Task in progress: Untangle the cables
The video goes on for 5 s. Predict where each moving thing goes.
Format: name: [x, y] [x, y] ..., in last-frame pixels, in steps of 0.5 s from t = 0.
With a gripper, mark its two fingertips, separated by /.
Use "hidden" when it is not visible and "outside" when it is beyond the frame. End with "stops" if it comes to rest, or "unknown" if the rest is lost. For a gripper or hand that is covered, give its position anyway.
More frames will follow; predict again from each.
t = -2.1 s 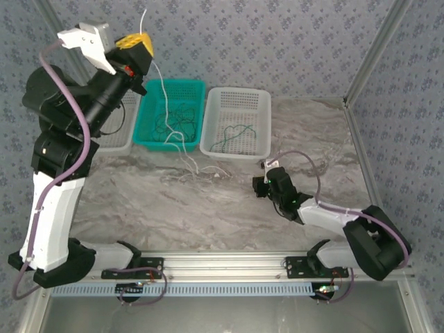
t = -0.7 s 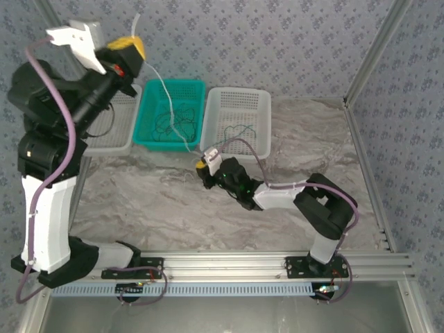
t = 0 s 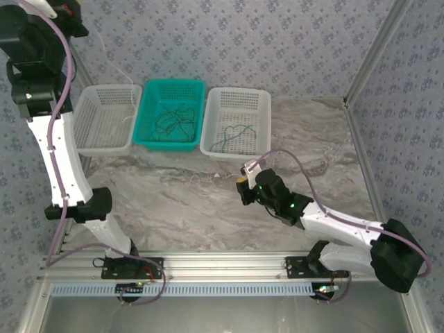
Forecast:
white cable: [122, 77] [112, 102] [109, 125] [109, 126] [109, 126] [109, 126] [109, 126] [109, 126] hidden hidden hidden
white cable: [217, 177] [226, 178] [229, 177] [236, 173] [244, 168] [262, 158] [261, 151] [248, 145] [235, 136] [220, 127] [193, 114]
white cable: [196, 178] [197, 177] [198, 176] [200, 176] [205, 176] [213, 176] [218, 175] [221, 173] [222, 174] stops
robot's left gripper: outside [55, 19]/[55, 18] [92, 105]/[102, 94] [157, 91]/[178, 98] [234, 151]/[246, 170] [256, 163]/[264, 175] [246, 156]/[247, 156] [241, 116]/[241, 116] [245, 120]/[245, 120] [232, 114]/[232, 115] [175, 66]/[175, 67]
robot's right gripper: [238, 181]/[239, 181] [252, 179]/[253, 179] [254, 175]/[255, 175] [252, 163]/[252, 163] [249, 151]/[249, 151] [266, 136]/[266, 135] [308, 119]/[308, 119] [280, 167]/[294, 173] [238, 164]/[256, 149] [229, 165]/[237, 159] [239, 181]/[248, 176]

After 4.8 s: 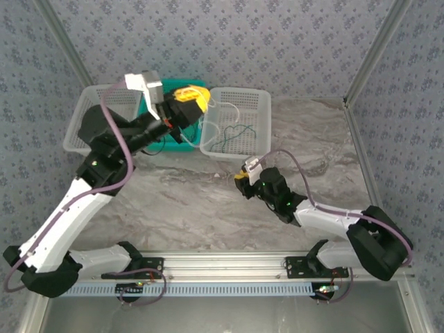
white cable: [211, 121] [165, 105] [111, 104] [108, 122] stops
white cable: [225, 176] [225, 176] [225, 176] [225, 176] [225, 176] [225, 176] [225, 176] [225, 176] [227, 176] [236, 169] [221, 140]
robot's left gripper: [207, 91]/[207, 92] [128, 45]/[129, 45] [88, 61]/[89, 60] [91, 94]/[99, 88] [117, 74]/[129, 71] [232, 159]/[240, 169] [234, 183]/[245, 188] [236, 181]/[238, 182] [236, 181]/[236, 181] [243, 163]/[243, 164] [198, 126]/[198, 126]
robot's right gripper: [236, 176]/[241, 173] [246, 174]/[265, 165] [255, 171]/[276, 162] [256, 173]/[278, 165] [266, 168]/[288, 166] [275, 173]/[296, 178] [285, 177]/[303, 187] [284, 177]/[302, 187] [273, 174]/[291, 180] [248, 167]/[265, 161] [265, 166]/[276, 165]

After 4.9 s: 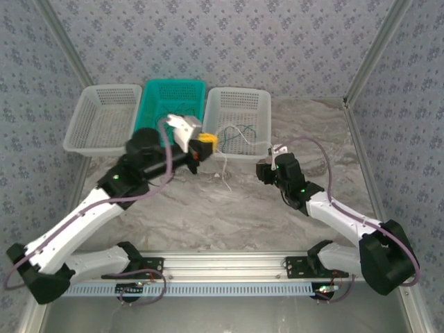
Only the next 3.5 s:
white cable: [232, 146] [154, 107] [120, 93] [115, 110] [113, 117] stops
robot's left gripper: [217, 140]/[217, 140] [139, 81]/[139, 81] [78, 62]/[78, 62] [82, 79]/[82, 79] [87, 110]/[96, 104] [121, 116]/[134, 113] [137, 163]/[161, 165] [128, 168]/[153, 167]
robot's right gripper: [260, 165]/[272, 163] [266, 164]/[285, 164] [269, 166]/[289, 165] [271, 167]/[291, 166] [274, 166]/[295, 166] [295, 160]/[318, 165] [310, 162]/[332, 168] [300, 159]/[323, 162]

